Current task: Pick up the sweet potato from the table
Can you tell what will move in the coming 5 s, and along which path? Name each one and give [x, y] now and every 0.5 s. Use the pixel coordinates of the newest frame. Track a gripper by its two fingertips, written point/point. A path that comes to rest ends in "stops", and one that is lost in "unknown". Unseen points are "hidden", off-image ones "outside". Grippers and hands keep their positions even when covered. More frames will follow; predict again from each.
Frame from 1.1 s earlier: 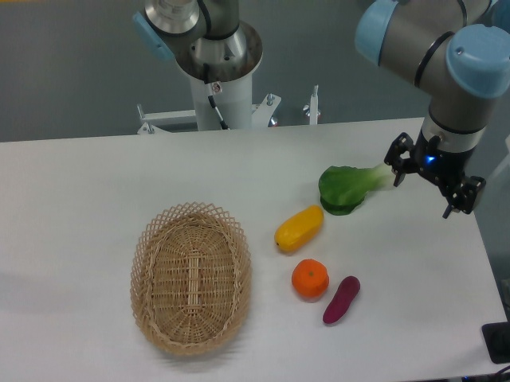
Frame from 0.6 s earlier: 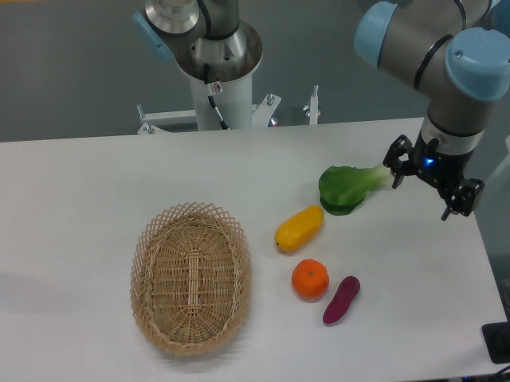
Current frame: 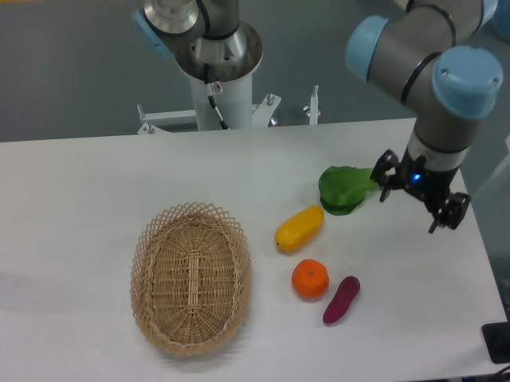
purple sweet potato: [342, 300] [342, 300] [342, 300] [342, 300] [342, 300] [342, 300] [342, 300] [342, 301] [345, 303] [351, 299] [357, 273]
gripper: [430, 225]/[385, 196] [404, 280]/[361, 252] [388, 305]/[349, 276] [373, 303]/[337, 275] [368, 302]/[332, 274] [364, 302]/[329, 275] [364, 306]/[329, 279] [359, 302]/[338, 285] [355, 299]/[343, 289] [372, 303]/[359, 294] [357, 269]/[342, 260]

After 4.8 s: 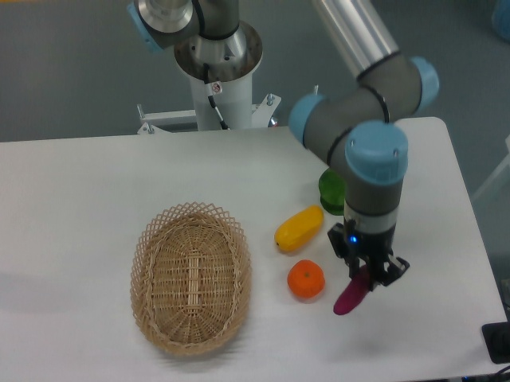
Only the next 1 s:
purple sweet potato: [355, 291] [361, 250] [367, 226]
gripper: [374, 287]/[359, 277] [364, 245]/[348, 236] [383, 218]/[366, 209]

